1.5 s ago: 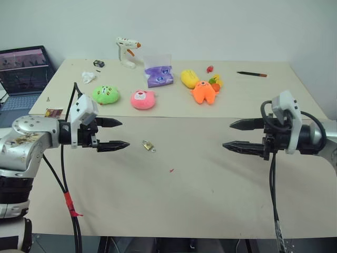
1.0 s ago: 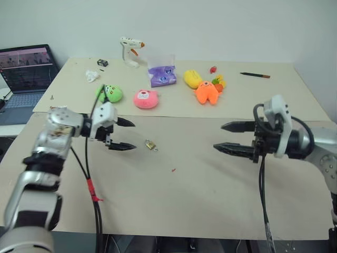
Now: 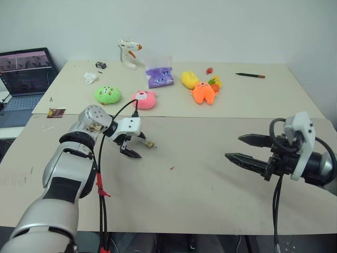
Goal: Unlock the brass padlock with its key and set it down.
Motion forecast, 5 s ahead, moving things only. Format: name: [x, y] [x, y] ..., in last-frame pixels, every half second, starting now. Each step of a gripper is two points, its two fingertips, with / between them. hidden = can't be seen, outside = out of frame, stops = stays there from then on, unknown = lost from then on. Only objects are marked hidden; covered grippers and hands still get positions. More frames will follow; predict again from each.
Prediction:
brass padlock with key: [150, 144] [160, 144] [171, 145] [174, 145] [174, 145] [175, 145] [175, 145] [174, 145] [174, 144] [143, 167] [150, 188]
left gripper: [146, 139]/[142, 158] [147, 141]/[145, 153] [149, 143]/[148, 149] [164, 135]/[164, 141] [178, 138]/[180, 153] [171, 136]/[174, 151] [173, 135]/[177, 150] [173, 137]/[176, 152] [177, 141]/[180, 147] [148, 167]/[149, 166] [154, 187]/[154, 184]
right gripper: [238, 138]/[225, 155] [235, 137]/[222, 153] [232, 135]/[219, 152] [230, 135]/[217, 151] [230, 134]/[217, 150] [230, 133]/[216, 149] [230, 132]/[217, 148] [230, 132]/[217, 148] [230, 132]/[217, 148] [210, 137]/[202, 162] [187, 160]/[190, 191]

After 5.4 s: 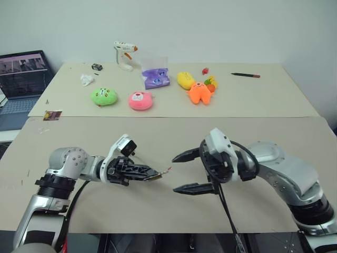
brass padlock with key: [154, 177] [156, 174] [156, 173] [156, 171] [156, 169] [158, 170] [158, 174] [158, 175] [158, 168] [158, 166] [159, 163]
left gripper: [160, 175]/[159, 172] [163, 173]/[163, 171] [163, 172]/[162, 169] [162, 170]/[162, 168] [162, 168]/[161, 166] [163, 171]/[164, 169] [165, 175]/[165, 173] [164, 176]/[164, 174] [165, 168]/[165, 166] [164, 165]/[164, 163] [164, 162]/[164, 160]
right gripper: [172, 161]/[173, 190] [169, 163]/[169, 172] [168, 165]/[168, 168] [168, 159]/[167, 172] [167, 160]/[166, 169] [167, 167]/[166, 170] [169, 172]/[169, 175] [175, 169]/[176, 182] [166, 156]/[165, 167] [164, 157]/[162, 169] [164, 159]/[162, 171]

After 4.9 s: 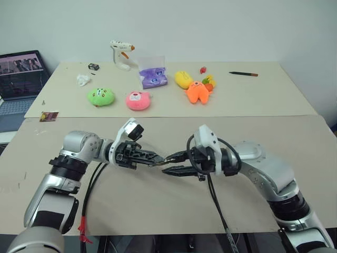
brass padlock with key: [158, 163] [159, 163] [160, 163] [161, 163] [162, 165] [162, 166] [162, 166] [165, 161] [167, 157] [172, 152] [175, 149]
left gripper: [164, 162]/[164, 160] [165, 162]/[165, 160] [166, 161]/[166, 159] [166, 161]/[166, 159] [166, 161]/[166, 159] [166, 158]/[167, 156] [165, 153]/[167, 151] [168, 151]/[169, 149] [170, 150]/[171, 148] [168, 155]/[169, 154] [169, 155]/[170, 154]
right gripper: [164, 159]/[162, 171] [163, 157]/[161, 170] [163, 156]/[161, 170] [162, 155]/[161, 170] [162, 158]/[160, 166] [162, 159]/[160, 165] [162, 159]/[160, 165] [165, 155]/[163, 161] [167, 152]/[165, 157] [172, 147]/[170, 152] [175, 145]/[173, 148]

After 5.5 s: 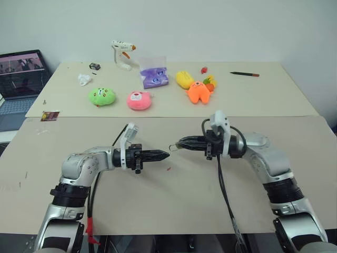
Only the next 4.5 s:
brass padlock with key: [179, 146] [182, 140] [184, 137] [184, 133] [185, 129] [190, 128] [185, 146] [184, 156] stops
left gripper: [170, 155]/[170, 154] [170, 140]/[171, 139] [173, 129]/[174, 128] [175, 128]/[176, 127] [177, 127]/[178, 126] [176, 130]/[177, 129] [158, 121]/[165, 139] [150, 112]/[161, 138] [154, 112]/[166, 138] [156, 122]/[168, 143]
right gripper: [177, 142]/[176, 145] [182, 135]/[181, 139] [185, 131]/[184, 135] [186, 127]/[184, 132] [186, 124]/[185, 128] [191, 123]/[190, 128] [185, 142]/[184, 145] [184, 153]/[182, 157] [203, 142]/[199, 153] [214, 135]/[212, 152]

